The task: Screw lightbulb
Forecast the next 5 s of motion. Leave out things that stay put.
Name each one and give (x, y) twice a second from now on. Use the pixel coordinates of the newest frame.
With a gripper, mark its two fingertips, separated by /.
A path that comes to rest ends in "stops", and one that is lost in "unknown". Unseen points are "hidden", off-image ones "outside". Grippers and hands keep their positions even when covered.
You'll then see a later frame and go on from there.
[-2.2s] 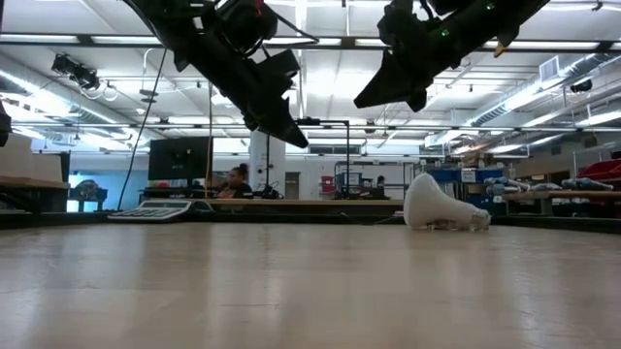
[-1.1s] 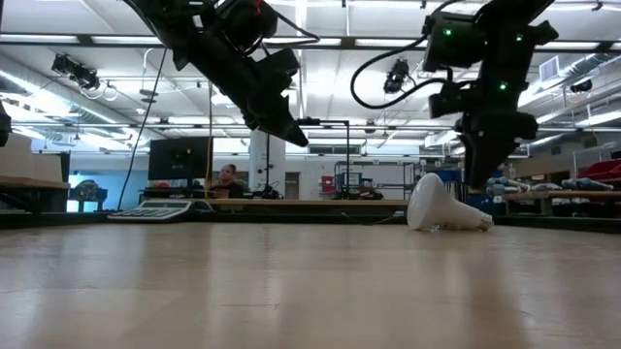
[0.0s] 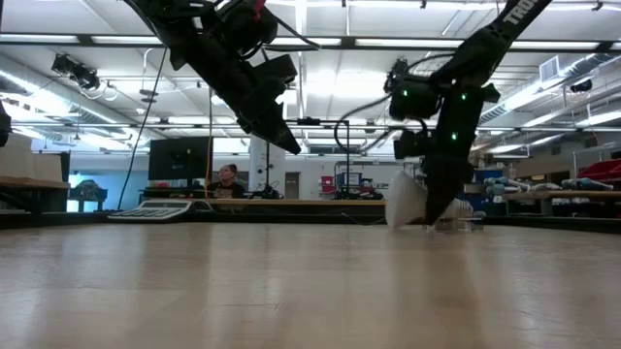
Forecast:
white light bulb: (420, 203) (414, 155) (449, 180) (411, 180) (381, 151) (379, 158) (358, 157) (341, 133) (336, 103) (330, 78) (325, 76)
chrome lamp socket: (452, 209) (452, 209) (452, 209) (405, 208) (369, 207) (369, 207) (341, 207) (323, 207) stops
robot's left gripper: (300, 147)/(301, 147) (301, 146)/(301, 146) (295, 152)/(295, 152) (302, 153)/(302, 153) (297, 161)/(297, 161) (298, 158)/(298, 158) (294, 164)/(294, 164) (301, 115)/(301, 115) (311, 90)/(311, 90) stops
robot's right gripper: (427, 219)/(427, 216) (429, 153)/(434, 151) (463, 190)/(469, 189) (413, 191)/(420, 195) (382, 169)/(389, 175) (390, 171)/(398, 174) (345, 184)/(354, 191) (327, 113)/(332, 124) (322, 105)/(326, 116) (319, 102)/(324, 114) (315, 93)/(321, 107)

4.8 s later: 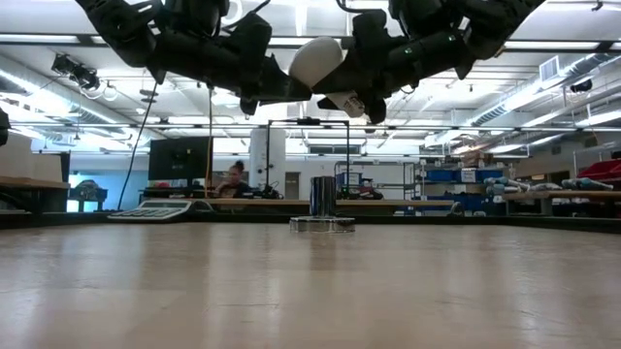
white light bulb: (323, 74) (327, 80) (329, 94) (326, 88) (327, 76) (330, 100) (324, 130) (326, 136) (324, 140) (316, 140) (313, 141)
robot's left gripper: (312, 88)/(312, 88) (312, 85)/(312, 85) (312, 86)/(312, 86) (311, 85)/(311, 85) (299, 82)/(299, 82) (299, 81)/(299, 81) (296, 88)/(296, 88) (301, 60)/(301, 60) stops
robot's right gripper: (315, 92)/(320, 105) (317, 97)/(323, 110) (316, 109)/(323, 121) (314, 102)/(320, 113) (316, 93)/(321, 101) (312, 116)/(318, 124) (308, 147)/(314, 152) (310, 150)/(316, 154) (311, 158)/(317, 161) (303, 150)/(309, 154) (301, 162)/(307, 166)

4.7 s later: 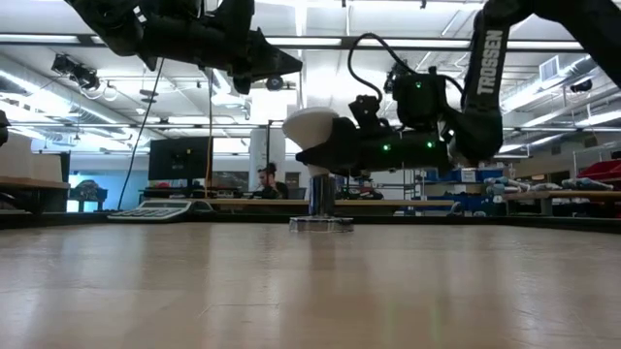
chrome lamp socket: (321, 207) (330, 207) (337, 207) (338, 207) (326, 207) stops
robot's left gripper: (301, 60)/(301, 60) (308, 95)/(308, 95) (283, 117)/(283, 117) (281, 151)/(281, 151) (297, 122)/(297, 122) stops

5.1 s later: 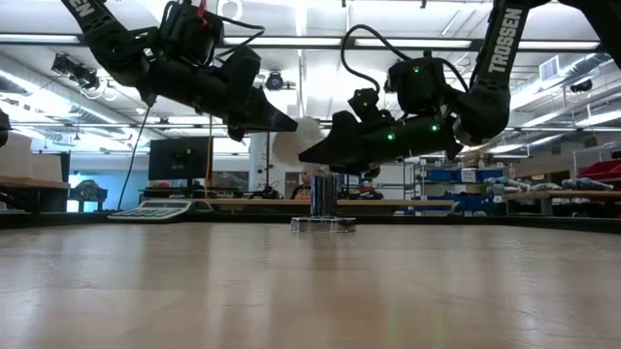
white light bulb: (304, 149) (239, 189) (207, 194) (174, 200) (168, 201) (169, 202) (179, 202) (195, 199) (212, 183) (241, 155) (291, 108)
robot's left gripper: (298, 121)/(298, 121) (298, 121)/(298, 121) (285, 125)/(285, 125) (243, 159)/(244, 158) (181, 183)/(193, 183) (148, 207)/(164, 209) (160, 207)/(176, 208) (177, 217)/(191, 218) (181, 214)/(190, 215) (249, 135)/(255, 130) (311, 80)/(315, 74)
robot's right gripper: (301, 157)/(315, 165) (300, 158)/(314, 166) (301, 163)/(313, 170) (308, 135)/(318, 145) (310, 137)/(320, 147) (311, 138)/(320, 149) (311, 139)/(320, 149) (310, 139)/(320, 149) (310, 138)/(320, 148) (316, 88)/(323, 103) (343, 62)/(344, 63)

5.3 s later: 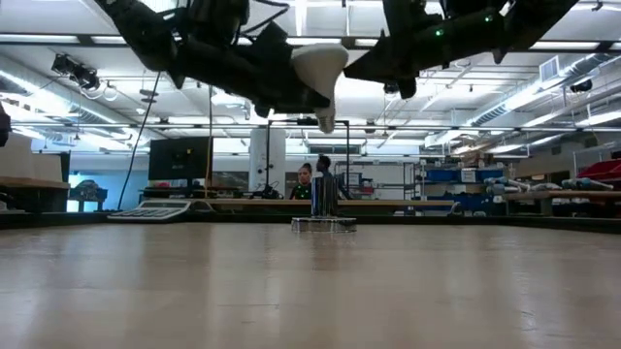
white light bulb: (321, 80) (320, 122) (324, 140) (323, 140) (325, 140) (333, 140) (342, 138) (352, 138) (357, 138) stops
chrome lamp socket: (324, 207) (324, 207) (323, 207) (325, 207) (335, 207) (348, 207) (354, 207) (360, 207) stops
robot's left gripper: (325, 104)/(329, 100) (321, 142)/(326, 139) (323, 161)/(328, 159) (321, 166)/(325, 164) (320, 172)/(323, 171) (329, 158)/(329, 158) (337, 145)/(338, 145) (343, 138)/(343, 138) (341, 131)/(341, 131) (330, 146)/(330, 146) (340, 179)/(340, 179)
robot's right gripper: (346, 72)/(346, 74) (351, 62)/(352, 64) (347, 67)/(348, 69) (338, 64)/(338, 65) (319, 101)/(319, 102) (327, 111)/(327, 111) (342, 116)/(342, 116) (354, 121)/(354, 121) stops

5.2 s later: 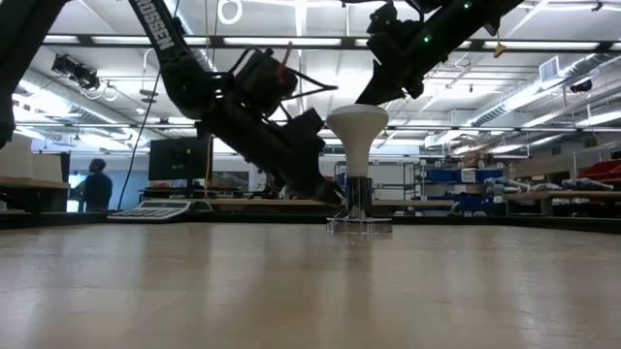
white light bulb: (358, 138) (354, 137) (349, 137) (345, 136) (341, 135) (337, 134) (335, 133) stops
chrome lamp socket: (359, 207) (347, 207) (336, 207) (329, 207) stops
robot's left gripper: (344, 198)/(344, 198) (340, 216)/(340, 216) (328, 219)/(328, 219) (302, 212)/(302, 212) (310, 208)/(310, 208) (318, 200)/(318, 200) (311, 206)/(311, 206) (302, 209)/(302, 209) (292, 167)/(292, 167) (288, 89)/(288, 89) (316, 88)/(316, 88)
robot's right gripper: (359, 120)/(359, 120) (358, 120)/(358, 120) (358, 120)/(358, 120) (355, 120)/(356, 120) (343, 106)/(343, 106) (339, 105)/(339, 105) (330, 106)/(330, 107) stops

